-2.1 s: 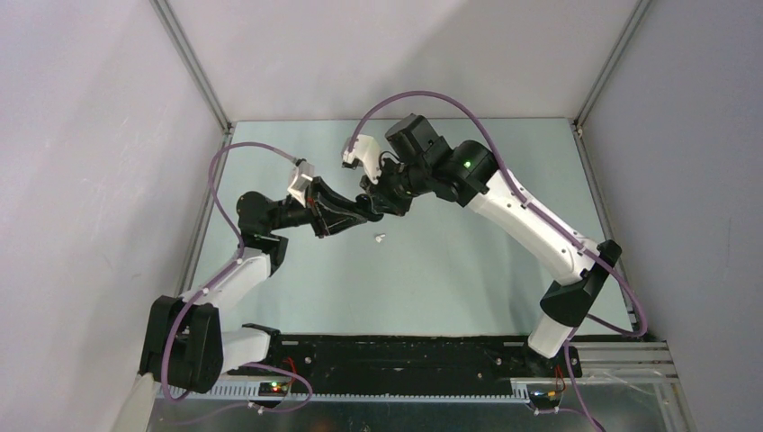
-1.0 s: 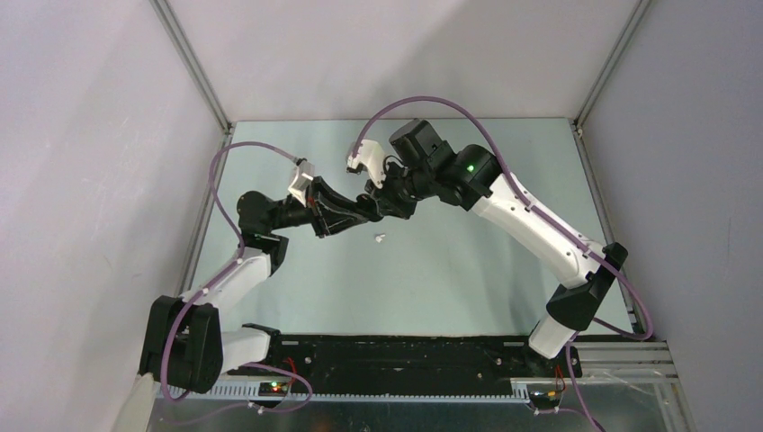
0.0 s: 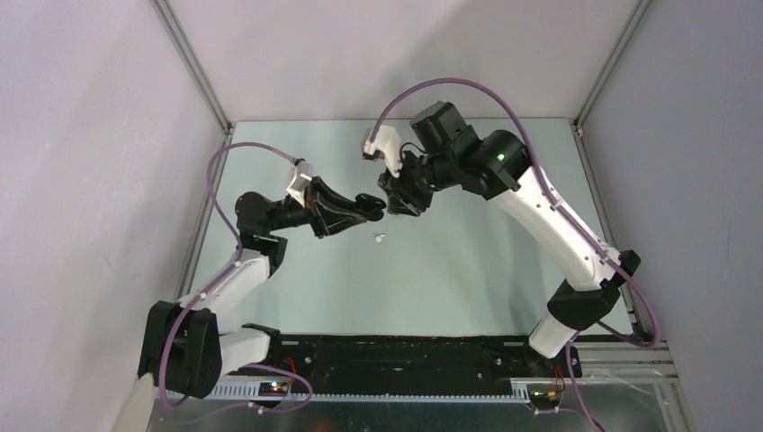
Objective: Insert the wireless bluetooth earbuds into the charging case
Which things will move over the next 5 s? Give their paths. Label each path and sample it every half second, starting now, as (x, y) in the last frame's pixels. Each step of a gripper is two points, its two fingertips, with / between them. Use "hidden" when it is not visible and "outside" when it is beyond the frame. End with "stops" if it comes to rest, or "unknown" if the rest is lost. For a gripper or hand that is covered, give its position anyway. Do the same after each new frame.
black charging case: (371, 206) (322, 183) (300, 179) (299, 180) (298, 178) (297, 178) (297, 179) (296, 178) (296, 178) (296, 177) (303, 175)
robot's left gripper: (366, 210)/(366, 216) (320, 188)/(323, 192) (299, 186)/(303, 189) (297, 184)/(301, 186) (295, 182)/(299, 185) (295, 184)/(299, 186) (295, 185)/(299, 187) (294, 184)/(298, 186) (294, 183)/(298, 185) (293, 183)/(298, 185) (300, 180)/(304, 183)
robot's right gripper: (389, 210)/(393, 199) (411, 207)/(413, 202) (395, 201)/(397, 198) (395, 204)/(397, 200) (398, 204)/(400, 201) (400, 203)/(402, 200) (398, 207)/(400, 204) (397, 211)/(398, 208) (397, 214)/(397, 213) (397, 216)/(398, 216) (404, 215)/(404, 215)

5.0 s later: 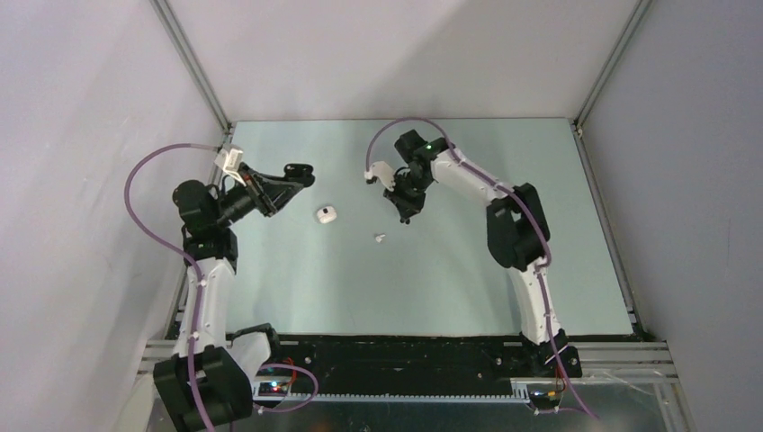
black charging case: (299, 174) (338, 187) (354, 211) (360, 223) (359, 224) (358, 220) (358, 215) (357, 213) (355, 201) (361, 189) (374, 202)
black earbud: (404, 221) (383, 196) hidden hidden hidden hidden hidden hidden hidden hidden hidden
robot's left gripper: (298, 181)/(302, 183) (335, 191)/(336, 196) (356, 220)/(356, 227) (355, 225)/(355, 232) (354, 227)/(355, 234) (354, 219)/(354, 226) (353, 216)/(354, 223) (353, 215)/(354, 222) (353, 202)/(354, 207) (360, 189)/(362, 190) (382, 200)/(386, 197)
robot's right gripper: (404, 217)/(404, 217) (385, 192)/(385, 191) (350, 206)/(350, 205) (351, 213)/(351, 212) (352, 215)/(352, 215) (347, 215)/(348, 214) (350, 210)/(352, 195) (361, 224)/(370, 192) (364, 237)/(373, 203) (415, 201)/(437, 175) (440, 210)/(464, 185)

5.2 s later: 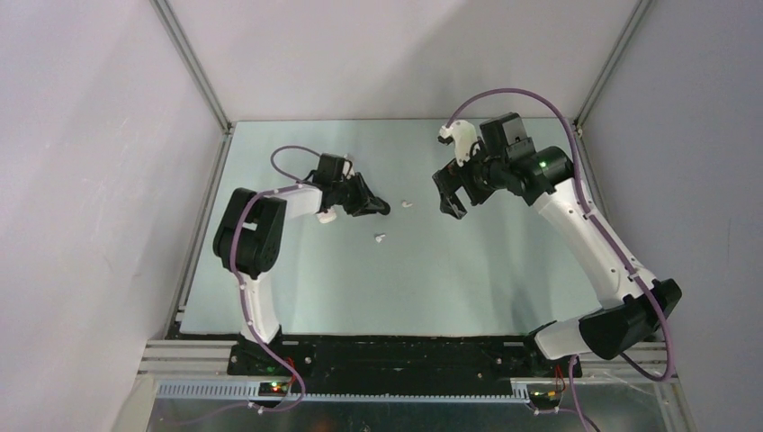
white charging case: (327, 215) (327, 215) (327, 215) (327, 215) (328, 215) (342, 224) (349, 226) (348, 226) stops
robot's left gripper: (377, 209)/(382, 206) (335, 198)/(361, 189) (283, 191)/(316, 191) (305, 197)/(315, 197) (312, 202)/(317, 202) (333, 230)/(337, 230) (338, 232)/(347, 236) (282, 194)/(312, 193) (258, 211)/(283, 198) (261, 212)/(285, 199) (264, 213)/(287, 200)
robot's right gripper: (441, 209)/(466, 185) (432, 197)/(456, 176) (401, 182)/(420, 164) (388, 191)/(408, 175) (386, 195)/(406, 177) (388, 193)/(409, 176) (391, 191)/(411, 176) (365, 211)/(381, 196) (351, 240)/(366, 221) (339, 239)/(355, 221) (342, 239)/(356, 222)

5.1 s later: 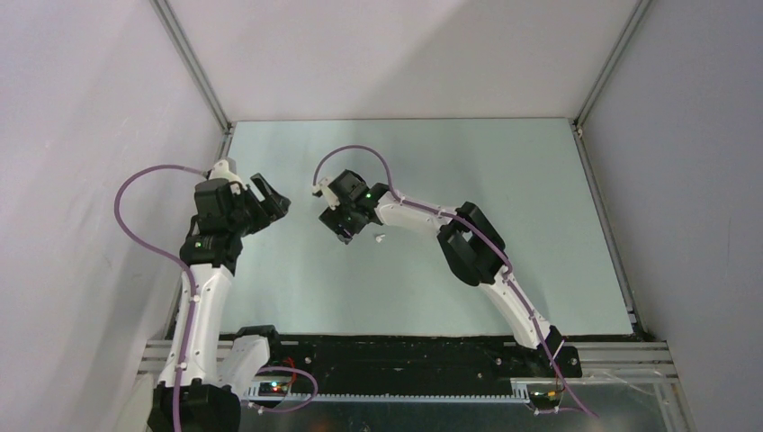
white charging case: (343, 228) (348, 225) (360, 220) hidden hidden hidden hidden (354, 184) (351, 191) (353, 191) (359, 191)
robot's left gripper: (264, 213)/(287, 200) (266, 211)/(290, 198) (312, 194)/(326, 190) (342, 180)/(349, 181) (351, 185)/(355, 183) (354, 181)/(355, 180) (355, 177)/(356, 177) (348, 185)/(348, 188) (349, 195)/(349, 199) (350, 194)/(350, 197) (342, 188)/(350, 209)
robot's right gripper: (342, 238)/(355, 222) (345, 238)/(351, 226) (370, 196)/(377, 181) (370, 199)/(377, 183) (362, 188)/(369, 172) (358, 187)/(365, 171) (359, 198)/(372, 170) (374, 192)/(384, 169) (354, 194)/(356, 182) (356, 195)/(357, 192) (366, 195)/(366, 190)

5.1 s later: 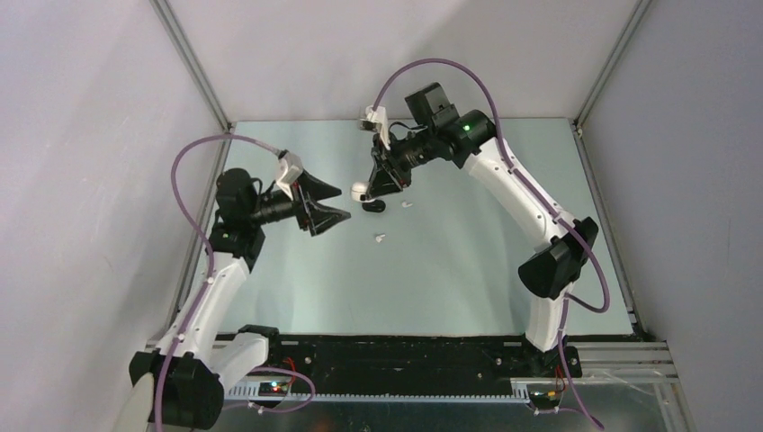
white charging case: (360, 191) (357, 193) (352, 193) (351, 189) (351, 185) (351, 184) (351, 182) (352, 182) (355, 184) (349, 177) (336, 168)
robot's left gripper: (342, 191)/(351, 212) (352, 195)/(356, 210) (355, 197)/(355, 212) (355, 191)/(357, 206) (355, 186)/(356, 193) (356, 187)/(356, 192) (355, 185)/(355, 190) (355, 185)/(355, 191) (355, 190)/(356, 195) (350, 181)/(351, 186) (329, 170)/(332, 174)
robot's right gripper: (366, 195)/(367, 190) (362, 203)/(361, 197) (358, 196)/(358, 189) (357, 194)/(358, 187) (358, 190)/(358, 183) (358, 190)/(359, 182) (357, 188)/(359, 179) (356, 181)/(361, 172) (357, 171)/(363, 161) (387, 158)/(393, 146) (412, 185)/(415, 180)

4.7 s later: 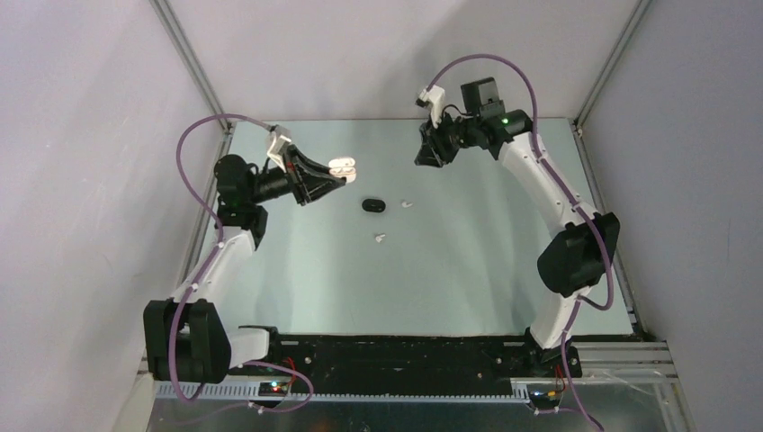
white charging case: (342, 169) (330, 167) (322, 164) stops
robot's left gripper: (343, 175)/(344, 179) (325, 170)/(328, 173) (322, 169)/(326, 172) stops
robot's right gripper: (415, 162)/(418, 156) (402, 203)/(404, 195) (387, 218)/(386, 212) (385, 221)/(384, 215) (384, 230)/(383, 224) (380, 238)/(379, 232) (384, 248)/(382, 241) (378, 243)/(375, 234) stops

